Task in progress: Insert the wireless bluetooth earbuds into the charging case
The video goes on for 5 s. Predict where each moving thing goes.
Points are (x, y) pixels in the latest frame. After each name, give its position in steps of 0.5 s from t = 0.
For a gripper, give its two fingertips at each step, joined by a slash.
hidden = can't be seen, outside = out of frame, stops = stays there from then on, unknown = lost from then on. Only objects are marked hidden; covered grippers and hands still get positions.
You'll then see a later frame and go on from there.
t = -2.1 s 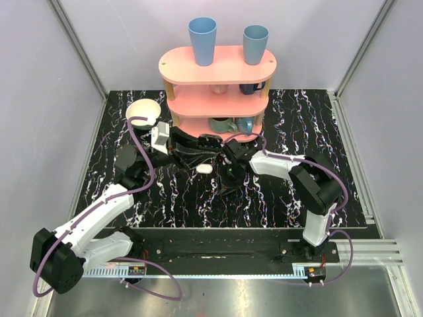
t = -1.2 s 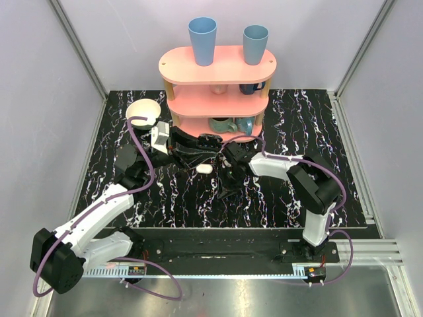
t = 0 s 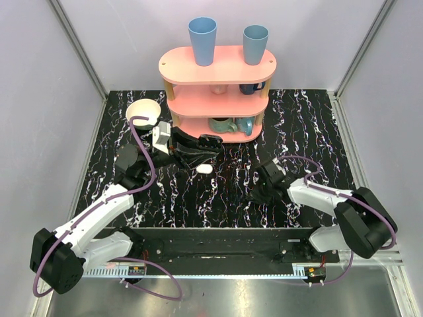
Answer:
robot's right gripper: (248, 198)/(249, 199) (245, 195)/(251, 200) (241, 184)/(247, 185) (242, 191)/(247, 191) (242, 196)/(247, 196) (242, 197)/(246, 196) (246, 191)/(252, 191) (237, 189)/(241, 189) (236, 197)/(240, 197) (237, 197)/(241, 197) (240, 197)/(244, 197)

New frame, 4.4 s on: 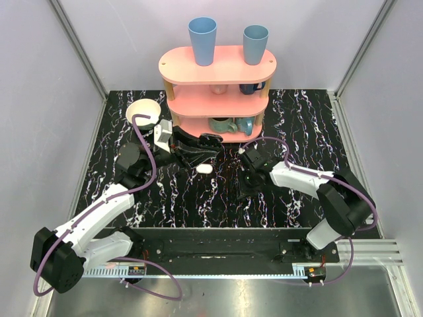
black charging case: (210, 140) (210, 140) (210, 140) (211, 140) (211, 141) (212, 143) (216, 151) (218, 159) (219, 161) (220, 163) (222, 166)
robot's left gripper: (215, 144)/(216, 150) (215, 144)/(216, 150) (215, 144)/(216, 150) (215, 144)/(216, 150) (215, 144)/(216, 150) (216, 147)/(217, 153) (221, 156)/(220, 162) (224, 165)/(222, 172) (226, 167)/(224, 173) (228, 168)/(226, 175) (229, 173)/(226, 179)
robot's right gripper: (237, 198)/(241, 197) (240, 197)/(244, 197) (243, 197)/(246, 197) (246, 198)/(248, 198) (245, 191)/(245, 191) (242, 167)/(242, 167) (242, 155)/(242, 155) (225, 159)/(225, 159) (223, 162)/(223, 162) (222, 163)/(222, 163) (221, 165)/(221, 165)

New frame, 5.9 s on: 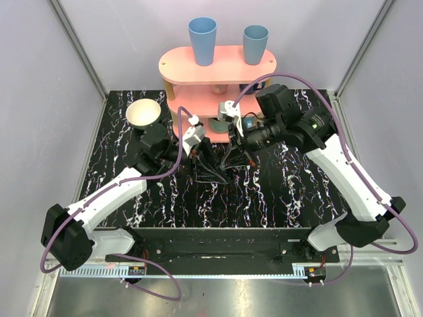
black charging case: (223, 168) (223, 167) (223, 166) (222, 163) (223, 161) (222, 156) (217, 150) (210, 151) (205, 154) (203, 154) (202, 155)
robot's left gripper: (229, 174)/(227, 180) (230, 174)/(227, 180) (231, 172)/(229, 178) (231, 166)/(230, 173) (231, 163)/(230, 169) (228, 156)/(228, 163) (225, 152)/(226, 159) (218, 152)/(220, 159) (211, 149)/(213, 156) (210, 149)/(212, 157) (208, 151)/(210, 158)
robot's right gripper: (221, 167)/(221, 167) (221, 167)/(221, 167) (221, 166)/(221, 164) (218, 167)/(220, 158) (222, 157)/(228, 141) (224, 144)/(234, 132) (220, 147)/(231, 132) (216, 155)/(224, 139) (209, 158)/(217, 142) (208, 157)/(216, 139) (206, 158)/(215, 140)

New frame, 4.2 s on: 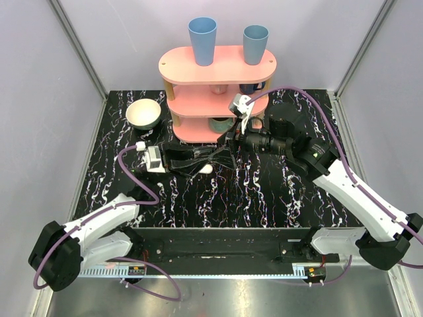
black charging case: (204, 153) (203, 155) (201, 156) (200, 157) (201, 157) (196, 158) (189, 161) stops
robot's left gripper: (210, 149)/(212, 156) (208, 150)/(210, 157) (208, 151)/(210, 159) (209, 155)/(211, 163) (209, 157)/(211, 164) (203, 156)/(206, 163) (192, 160)/(195, 167) stops
robot's right gripper: (209, 158)/(217, 141) (207, 157)/(215, 140) (206, 157)/(214, 139) (204, 152)/(213, 134) (203, 150)/(213, 131) (223, 116)/(241, 103) (217, 126)/(226, 126) (187, 158)/(196, 157) (184, 158)/(193, 157) (178, 163)/(185, 162) (176, 170)/(182, 169)

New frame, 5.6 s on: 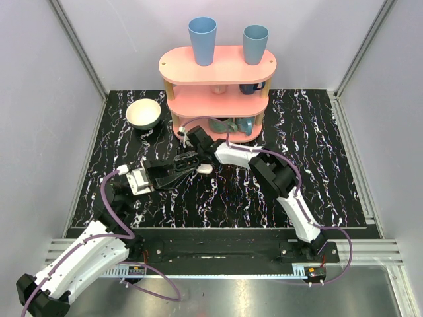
robot's right gripper: (175, 174)/(180, 173) (177, 174)/(179, 174) (182, 177)/(183, 177) (190, 180)/(193, 180) (180, 172)/(184, 171) (182, 175)/(186, 174) (179, 173)/(184, 172) (180, 171)/(184, 170) (178, 173)/(182, 172) (177, 176)/(179, 175) (185, 179)/(185, 179)

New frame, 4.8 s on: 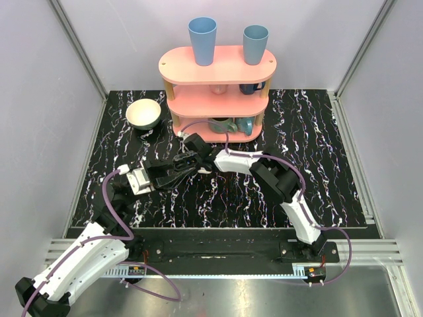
black charging case: (186, 160) (187, 160) (188, 159) (188, 159) (189, 159) (191, 157) stops
robot's right gripper: (178, 175)/(178, 175) (206, 180)/(206, 180) (250, 193)/(250, 193) (243, 193)/(251, 193) (242, 180)/(252, 181) (250, 200)/(257, 204) (247, 200)/(252, 203) (248, 199)/(253, 202) (248, 197)/(251, 199) (249, 196)/(251, 198) (251, 193)/(252, 194)

